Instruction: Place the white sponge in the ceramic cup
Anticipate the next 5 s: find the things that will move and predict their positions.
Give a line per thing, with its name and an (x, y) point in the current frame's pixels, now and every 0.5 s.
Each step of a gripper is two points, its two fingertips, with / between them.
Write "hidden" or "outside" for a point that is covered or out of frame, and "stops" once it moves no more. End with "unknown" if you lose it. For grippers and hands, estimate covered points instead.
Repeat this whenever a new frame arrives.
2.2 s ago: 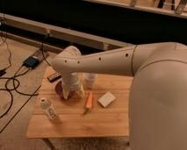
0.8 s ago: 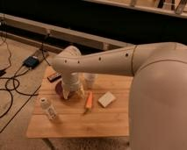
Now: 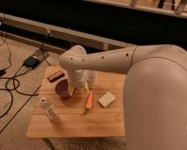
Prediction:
robot's right gripper: (71, 96)/(88, 96) (78, 93)/(95, 94) (87, 93)/(103, 96) (92, 95)/(106, 99) (95, 95)/(109, 100) (98, 98)/(112, 104) (100, 99)/(113, 105) (100, 98)/(113, 104) (101, 99)/(113, 104) (106, 100)/(108, 101) (106, 97)/(107, 97)

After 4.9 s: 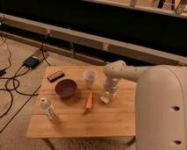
white sponge: (108, 97) (105, 91) (98, 82) (93, 74) (93, 73) (92, 73) (92, 73) (91, 74) (91, 77) (91, 78) (94, 78)
white ceramic cup: (90, 78) (90, 78) (90, 78) (90, 78) (90, 78) (90, 79) (90, 79) (90, 79) (91, 79) (91, 80) (94, 79)
robot's right gripper: (106, 98)/(107, 98) (105, 92)/(106, 92) (101, 81)/(102, 82) (96, 73)/(98, 73) (95, 72)/(96, 72) (94, 74)/(95, 74) (93, 73)/(94, 73) (90, 74)/(93, 74) (85, 76)/(97, 77) (82, 77)/(100, 78) (82, 76)/(99, 77)

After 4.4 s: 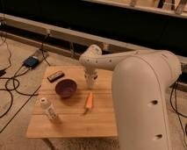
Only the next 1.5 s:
white sponge: (91, 78) (93, 78) (96, 77) (98, 76)
white ceramic cup: (91, 80) (93, 79) (96, 79) (99, 78)
robot's right gripper: (82, 77)/(100, 78) (82, 77)/(99, 77) (82, 74)/(99, 74) (81, 74)/(99, 74)

